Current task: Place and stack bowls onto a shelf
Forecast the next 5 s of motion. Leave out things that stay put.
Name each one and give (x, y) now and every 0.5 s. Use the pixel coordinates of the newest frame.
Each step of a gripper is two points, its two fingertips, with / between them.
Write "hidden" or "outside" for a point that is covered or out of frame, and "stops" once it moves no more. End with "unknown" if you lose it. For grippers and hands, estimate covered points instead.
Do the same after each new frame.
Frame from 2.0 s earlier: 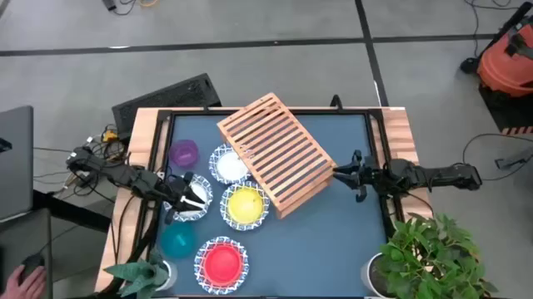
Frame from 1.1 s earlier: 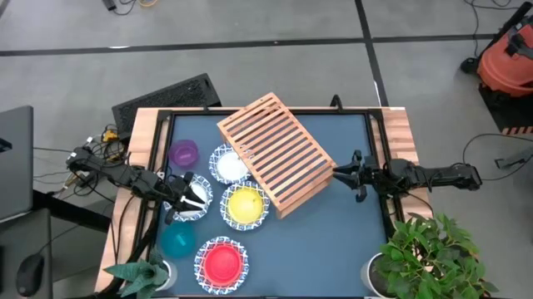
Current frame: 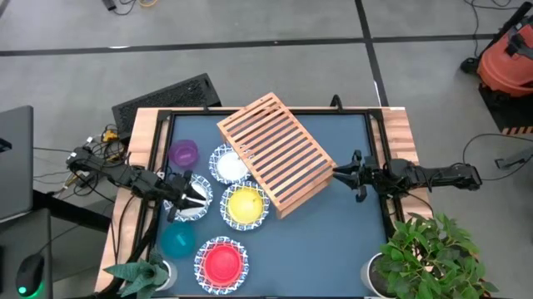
robot's left gripper: (205, 202)/(204, 206) (201, 188)/(198, 191) (186, 128)/(186, 131) (209, 146)/(209, 149) (212, 156)/(217, 163) (208, 154)/(216, 161) (192, 153)/(202, 158) (190, 152)/(200, 159) (191, 150)/(200, 158) (190, 157)/(198, 164) (193, 159)/(196, 162)
robot's right gripper: (334, 175)/(334, 170) (334, 175)/(334, 170) (334, 175)/(334, 170) (335, 173)/(334, 170) (335, 172)/(334, 171) (353, 158)/(349, 157) (358, 146)/(360, 143) (350, 151)/(352, 148) stops

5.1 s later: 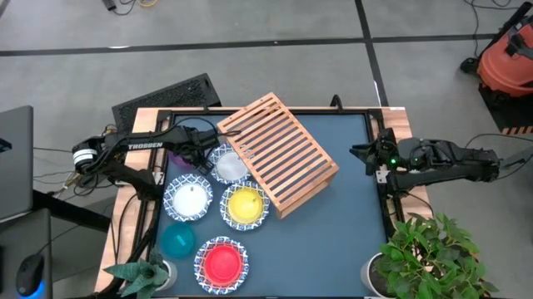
purple bowl: (183, 153) (183, 153) (183, 153) (183, 153) (183, 153) (183, 155) (182, 156) (182, 152) (187, 139) (201, 118) (213, 115)
robot's left gripper: (193, 160)/(195, 161) (184, 154)/(184, 154) (185, 162)/(188, 163) (183, 159)/(192, 163) (187, 158)/(194, 163) (186, 162)/(193, 167) (189, 164)/(190, 164) (193, 160)/(193, 160) (197, 146)/(197, 146) (213, 118)/(213, 118) (227, 116)/(227, 116)
robot's right gripper: (350, 151)/(352, 148) (350, 151)/(352, 148) (350, 152)/(353, 149) (350, 152)/(353, 149) (350, 152)/(353, 149) (350, 152)/(353, 149) (350, 152)/(353, 149) (350, 152)/(353, 149) (350, 152)/(353, 149) (349, 152)/(352, 149) (331, 182)/(331, 182)

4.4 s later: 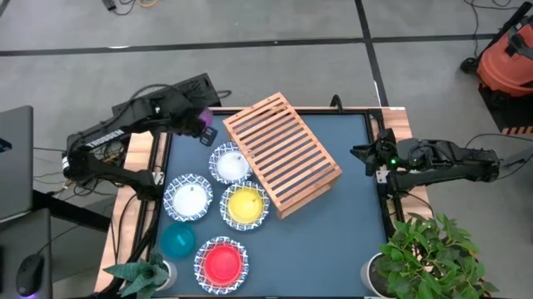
purple bowl: (198, 119) (211, 116) (223, 113) (231, 114) (238, 119) (250, 115) stops
robot's left gripper: (207, 124)/(207, 124) (226, 114)/(226, 114) (234, 119)/(234, 119) (234, 119)/(234, 119) (238, 123)/(238, 123) (256, 124)/(256, 124) (255, 120)/(255, 121) (250, 121)/(254, 130) (208, 129)/(215, 138) (207, 150)/(215, 155) (208, 160)/(216, 164)
robot's right gripper: (350, 152)/(353, 149) (332, 175)/(332, 174) (339, 189)/(339, 189) (343, 175)/(343, 175) (351, 163)/(351, 163) stops

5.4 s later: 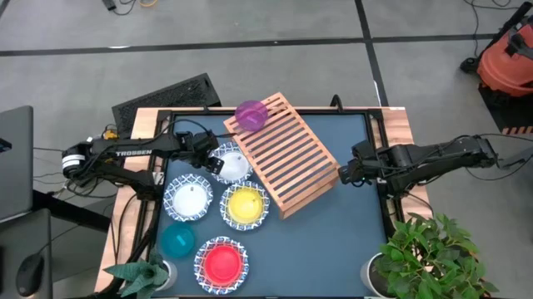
blue-patterned white bowl: (231, 164) (231, 164) (232, 165) (233, 165) (231, 165) (225, 162) (220, 166) (219, 183) (228, 185) (252, 156) (278, 158)
robot's left gripper: (205, 162)/(216, 166) (208, 164)/(218, 167) (212, 167)/(220, 169) (216, 167)/(216, 167) (216, 167)/(216, 167) (209, 164)/(209, 164) (201, 169)/(201, 169) (199, 186)/(199, 186) (212, 179)/(212, 179) (236, 164)/(236, 164) (261, 162)/(261, 162)

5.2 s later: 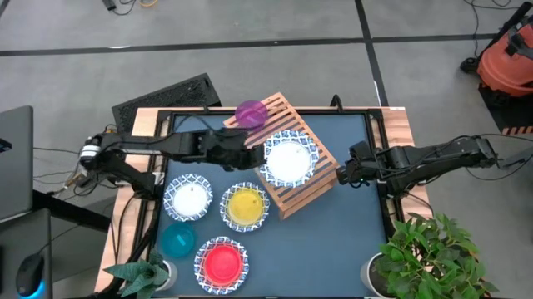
blue-patterned white bowl: (288, 159) (291, 151) (290, 155) (288, 158) (290, 159) (279, 155) (277, 148) stops
robot's left gripper: (267, 162)/(267, 162) (270, 157)/(270, 157) (269, 159)/(270, 158) (265, 154)/(272, 153) (259, 157)/(268, 160) (244, 171)/(253, 177) (259, 166)/(267, 171) (266, 175)/(271, 184) (226, 177)/(232, 189) (233, 196)/(232, 210) (236, 206)/(232, 219)

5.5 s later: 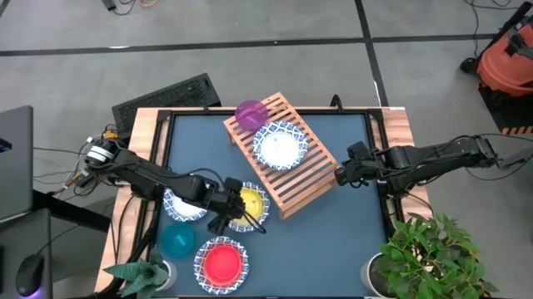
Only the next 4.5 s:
yellow bowl: (245, 206) (245, 206) (245, 206) (245, 202) (237, 191) (232, 166) (241, 134) (248, 109) stops
robot's left gripper: (241, 205)/(236, 217) (244, 208)/(238, 219) (241, 213)/(239, 216) (238, 214)/(238, 214) (232, 209)/(232, 209) (230, 165)/(230, 165) (239, 124)/(239, 124) (246, 124)/(246, 124) stops

